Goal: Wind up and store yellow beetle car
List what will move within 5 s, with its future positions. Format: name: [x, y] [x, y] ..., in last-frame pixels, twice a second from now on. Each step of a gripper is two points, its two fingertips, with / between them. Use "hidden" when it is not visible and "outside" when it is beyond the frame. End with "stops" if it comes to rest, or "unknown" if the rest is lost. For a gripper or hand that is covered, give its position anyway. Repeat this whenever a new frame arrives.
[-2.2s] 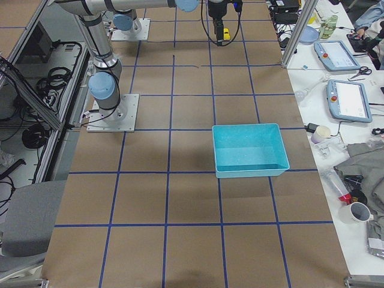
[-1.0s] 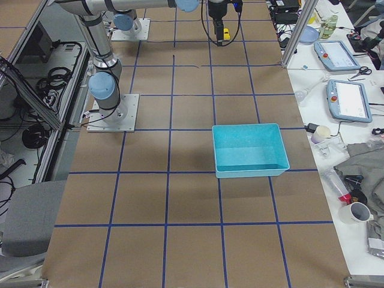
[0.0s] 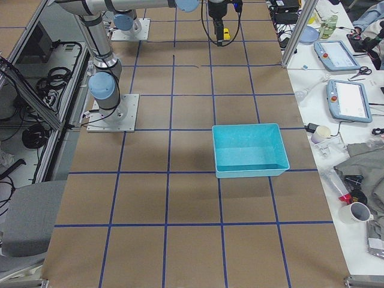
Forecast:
robot's left gripper: outside outside outside outside [221, 12]/[234, 12] [221, 25]/[234, 24] [221, 31]/[233, 31] [220, 33]/[232, 33] [226, 35]/[231, 34] [229, 36]/[235, 35] [228, 41]/[234, 41]

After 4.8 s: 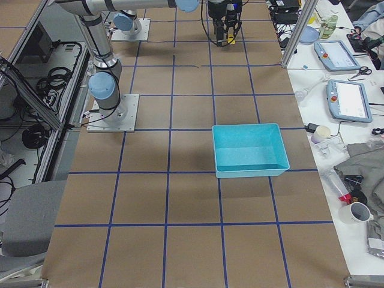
yellow beetle toy car: [231, 39] [231, 37] [231, 35] [230, 33] [229, 27] [227, 21] [224, 43] [221, 72] [216, 98] [211, 123] [211, 124]
robot's left gripper: [229, 40]/[235, 39] [228, 42]/[234, 41] [229, 37]/[235, 37] [228, 33]/[234, 33] [227, 28]/[232, 28] [225, 22]/[231, 22] [223, 20]/[233, 20] [225, 15]/[237, 14] [229, 1]/[240, 4] outside outside
robot's right gripper: [217, 36]/[219, 47] [217, 36]/[219, 47] [217, 36]/[219, 47] [217, 36]/[219, 47] [217, 36]/[219, 47] [217, 36]/[219, 47] [217, 36]/[219, 47] [217, 36]/[219, 47] [217, 36]/[219, 47] [218, 40]/[221, 51] [220, 68]/[231, 79]

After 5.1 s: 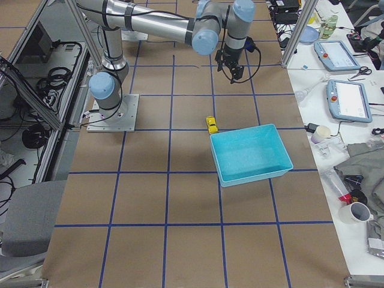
yellow beetle toy car: [211, 124] [211, 124] [211, 124] [211, 124] [216, 125] [228, 128] [239, 131] [244, 141] [247, 155] [244, 158] [243, 158]
robot's right gripper: [220, 72]/[232, 83] [214, 100]/[230, 107] [208, 115]/[224, 117] [206, 120]/[220, 121] [206, 123]/[216, 124] [213, 118]/[221, 119] [232, 115]/[241, 116] [244, 150]/[253, 150] [242, 156]/[250, 155] [238, 149]/[254, 148] [224, 96]/[242, 103]

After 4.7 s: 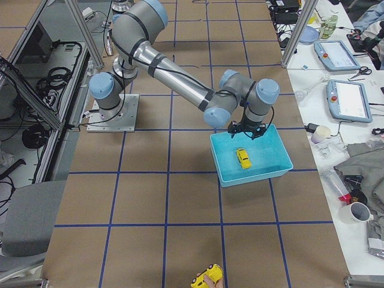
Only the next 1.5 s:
robot's right gripper: [233, 138]/[251, 140] [221, 77]/[237, 87] [215, 37]/[221, 49] [214, 29]/[214, 40]

